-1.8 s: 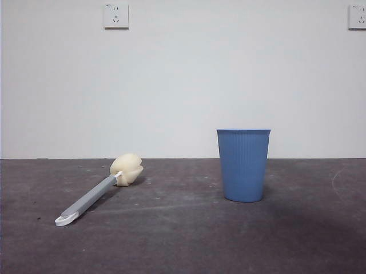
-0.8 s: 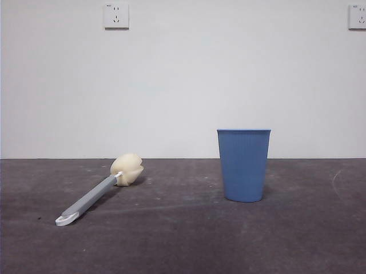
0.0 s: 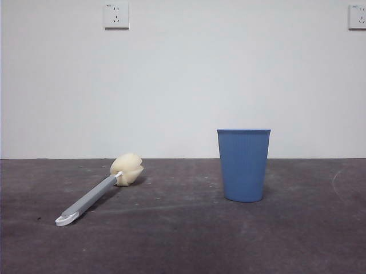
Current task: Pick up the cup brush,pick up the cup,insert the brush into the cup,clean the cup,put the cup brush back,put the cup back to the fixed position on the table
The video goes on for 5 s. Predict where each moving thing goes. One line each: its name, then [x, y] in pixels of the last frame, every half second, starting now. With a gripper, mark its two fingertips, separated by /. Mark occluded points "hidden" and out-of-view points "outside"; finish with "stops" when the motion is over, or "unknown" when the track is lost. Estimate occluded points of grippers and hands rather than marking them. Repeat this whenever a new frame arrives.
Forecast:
sponge cup brush with gray handle: [101, 189] [101, 189] [101, 189] [101, 189] [101, 189] [103, 189] [104, 189] [106, 189] [106, 164] [94, 100] [83, 51]
left gripper: outside outside [41, 135]/[98, 128] [46, 196]/[106, 204] [50, 206]/[110, 213] [64, 211]/[103, 217] [71, 213]/[92, 218] [67, 215]/[86, 219] [63, 186]/[79, 191] [43, 120]/[58, 125] [24, 71]/[40, 75]

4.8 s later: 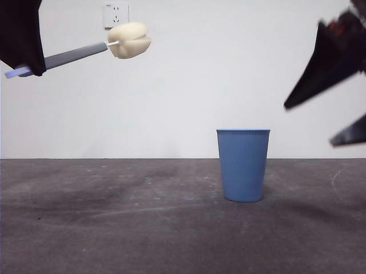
sponge cup brush with gray handle: [82, 51] [84, 51] [85, 51] [85, 51] [84, 57] [84, 69] [93, 84] [106, 103] [144, 109] [115, 113] [90, 101]
blue ribbed plastic cup: [244, 165] [244, 165] [244, 165] [244, 165] [249, 150] [266, 131] [275, 121] [263, 103] [242, 113] [238, 118] [240, 118]
left gripper: [24, 71]/[39, 75] [25, 71]/[40, 75] [26, 70]/[41, 75] [27, 70]/[42, 74] [18, 74]/[32, 79] [6, 81]/[17, 85] outside [0, 121]/[2, 126] [51, 112]/[58, 115] outside outside
right gripper: [285, 107]/[331, 142] [249, 169]/[295, 182] [227, 175]/[269, 183] [213, 173]/[251, 179] [225, 165]/[254, 168] [253, 156]/[278, 155] [280, 155]/[289, 148] [277, 138]/[277, 129] [270, 144]/[256, 130] [267, 149]/[251, 134] [266, 150]/[251, 135]

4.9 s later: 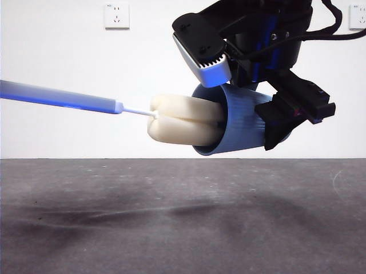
sponge cup brush with gray handle: [83, 103] [118, 97] [144, 120] [102, 105] [64, 78] [43, 54] [74, 80] [108, 147] [115, 179] [117, 183] [115, 184]
blue ribbed plastic cup: [240, 118] [238, 118] [237, 118] [237, 116] [237, 113] [238, 82] hidden hidden hidden hidden hidden
left gripper: outside [1, 84]/[4, 87] [54, 126]/[60, 130] outside outside outside [48, 103]/[66, 109] [68, 157]/[85, 164] [81, 196]/[96, 202] [84, 204]/[99, 209] [81, 203]/[128, 207]
right gripper: [266, 150]/[251, 135] [266, 150]/[251, 135] [265, 149]/[250, 134] [262, 149]/[249, 135] [258, 150]/[252, 136] [245, 122]/[253, 114] outside outside outside outside outside

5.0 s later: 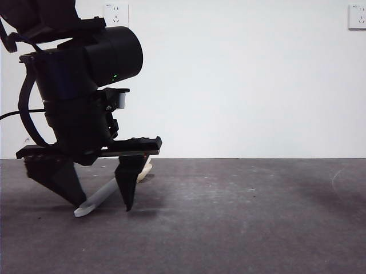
blue ribbed plastic cup: hidden hidden [234, 61] [243, 142] [248, 157] [250, 164] stops
left gripper: [82, 207]/[128, 211] [65, 127]/[116, 124] outside outside outside outside outside outside outside outside outside
right gripper: outside outside [210, 87]/[249, 87] [220, 158]/[253, 159] [224, 172]/[257, 173] [222, 187]/[265, 187] [227, 177]/[277, 178] [252, 154]/[307, 162] outside outside outside

